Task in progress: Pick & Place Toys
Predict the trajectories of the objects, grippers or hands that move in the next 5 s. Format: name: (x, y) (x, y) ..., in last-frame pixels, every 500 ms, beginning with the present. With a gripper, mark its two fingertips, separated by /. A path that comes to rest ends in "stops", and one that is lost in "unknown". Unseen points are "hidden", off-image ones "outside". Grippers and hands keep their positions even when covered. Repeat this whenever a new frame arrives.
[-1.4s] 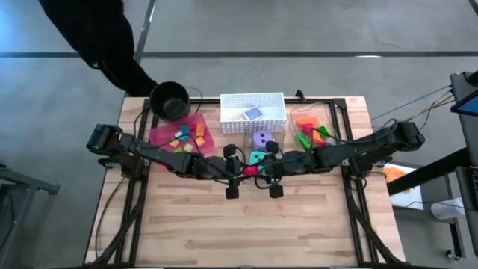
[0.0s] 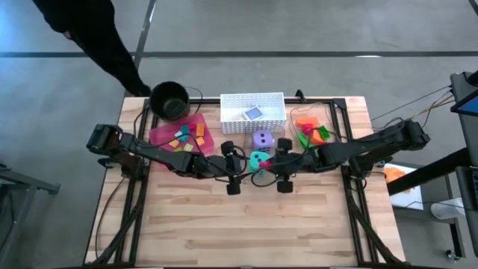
red toy block: (265, 165) hidden hidden hidden hidden hidden hidden hidden (316, 146) stops
robot's left gripper: (249, 158)/(252, 172) (249, 158)/(251, 172) (249, 159)/(251, 172) (249, 159)/(251, 172) (249, 159)/(251, 172) (249, 159)/(251, 172) (236, 150)/(239, 164) (218, 146)/(221, 159) (203, 142)/(205, 155) (191, 142)/(192, 154) (188, 145)/(189, 157)
robot's right gripper: (266, 171)/(266, 163) (300, 132)/(305, 125) (313, 131)/(319, 126) (312, 137)/(317, 132) (309, 140)/(319, 130) (301, 142)/(311, 131) (287, 154)/(292, 137) (286, 158)/(287, 149) (291, 166)/(291, 166) (304, 168)/(304, 168) (317, 161)/(317, 161)

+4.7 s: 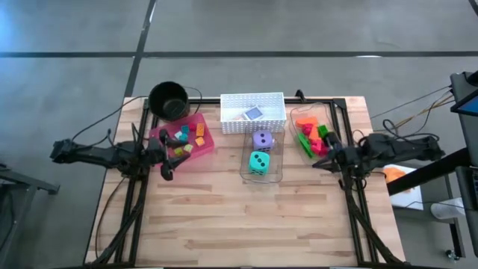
robot's right gripper: (311, 167)/(311, 167) (313, 163)/(313, 163) (307, 165)/(307, 165) (303, 156)/(303, 155) stops

